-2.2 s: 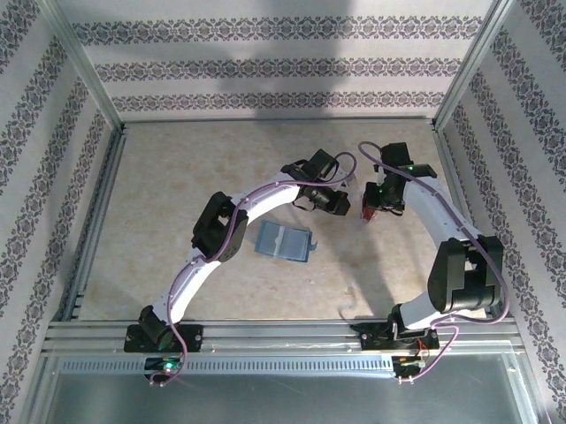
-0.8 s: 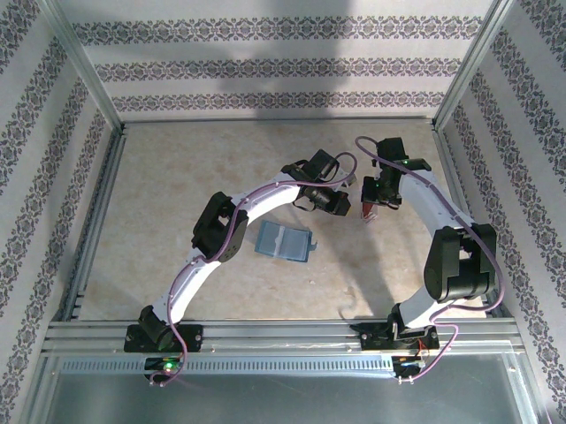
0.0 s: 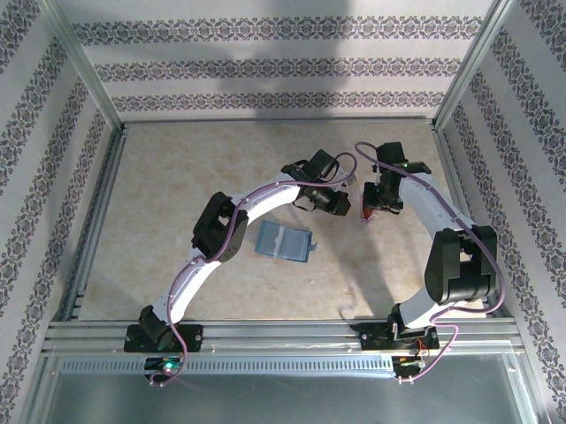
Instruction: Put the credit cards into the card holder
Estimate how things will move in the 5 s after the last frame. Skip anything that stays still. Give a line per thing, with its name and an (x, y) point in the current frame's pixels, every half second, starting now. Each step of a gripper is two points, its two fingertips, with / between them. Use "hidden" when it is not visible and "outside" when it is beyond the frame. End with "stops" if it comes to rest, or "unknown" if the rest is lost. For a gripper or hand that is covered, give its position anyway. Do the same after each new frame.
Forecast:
red credit card: (368, 205) (368, 205) (367, 200) (360, 195) (344, 194) (329, 194) (322, 194) (315, 193) (303, 195) (302, 202) (302, 202)
robot's left gripper: (347, 214)/(347, 214) (347, 214)/(347, 214) (346, 213)/(350, 214) (323, 184)/(336, 190) (274, 188)/(283, 186) (294, 185)/(297, 185) (307, 195)/(308, 195) (307, 194)/(307, 194) (297, 198)/(297, 198) (296, 204)/(296, 204) (297, 205)/(297, 205)
robot's right gripper: (373, 205)/(375, 205) (375, 204)/(375, 204) (375, 197)/(375, 198) (367, 201)/(367, 201) (350, 207)/(350, 207) (330, 203)/(330, 204) (324, 199)/(324, 200) (319, 202)/(320, 202) (324, 197)/(329, 198) (313, 207)/(317, 208) (307, 210)/(309, 210)

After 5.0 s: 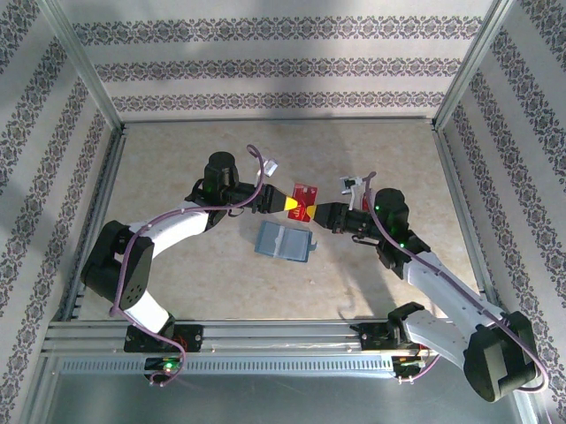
red credit card: (302, 202) (305, 205) (307, 217) (298, 234) (295, 239) (291, 243) (288, 244) (286, 245) (284, 244) stops
robot's left gripper: (297, 205)/(297, 205) (297, 205)/(297, 207) (266, 194)/(267, 194) (265, 234)/(265, 235) (267, 238)/(267, 238) (264, 241)/(264, 241) stops
robot's right gripper: (307, 210)/(309, 210) (308, 209)/(308, 209) (313, 222)/(313, 222) (301, 236)/(301, 236) (300, 242)/(300, 242) (294, 245)/(294, 245) (290, 247)/(290, 247) (292, 248)/(292, 248) (290, 247)/(290, 247) (290, 244)/(290, 244) (286, 242)/(286, 242)

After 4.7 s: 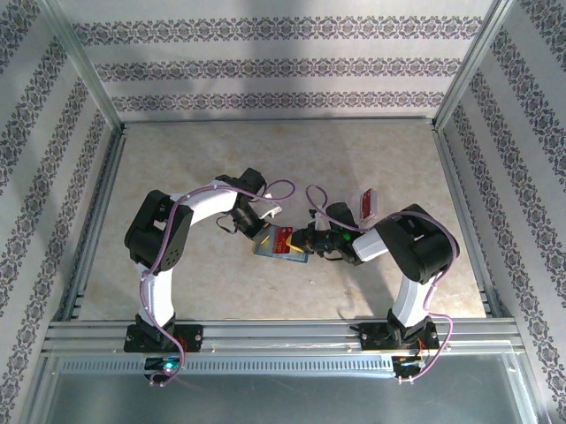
red credit card: (282, 240) (282, 241) (282, 241) (282, 242) (281, 241) (280, 242) (277, 241) (275, 240) (273, 241) stops
robot's right gripper: (288, 242)/(288, 242) (285, 243)/(285, 243) (286, 243)/(291, 246) (286, 245)/(290, 247) (283, 244)/(287, 246) (286, 244)/(292, 246) (282, 243)/(287, 244) (281, 242)/(285, 243) (279, 243)/(282, 244) (277, 243)/(280, 244) (278, 238)/(285, 240)

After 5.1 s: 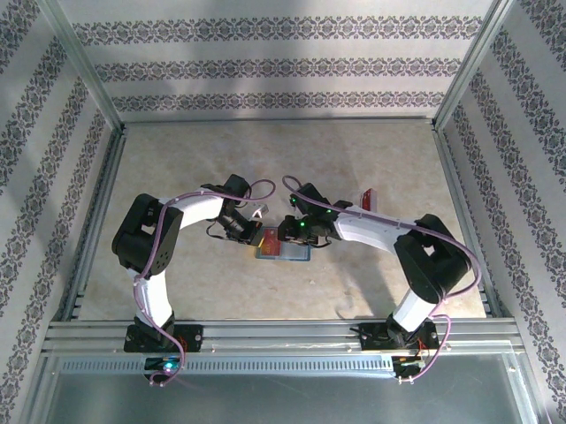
robot's left gripper: (260, 246)/(260, 246) (262, 239)/(262, 239) (269, 237)/(269, 237) (276, 242)/(276, 242) (285, 243)/(285, 243) (282, 246)/(282, 246) (282, 247)/(282, 247) (282, 247)/(282, 247) (278, 232)/(281, 234) (260, 225)/(265, 228) (245, 215)/(251, 217)
robot's right gripper: (281, 237)/(287, 239) (298, 245)/(305, 248) (295, 245)/(302, 247) (290, 244)/(296, 246) (289, 245)/(294, 247) (289, 245)/(294, 247) (294, 242)/(300, 244) (294, 246)/(298, 247) (289, 244)/(293, 246) (273, 240)/(280, 242) (260, 237)/(268, 239)

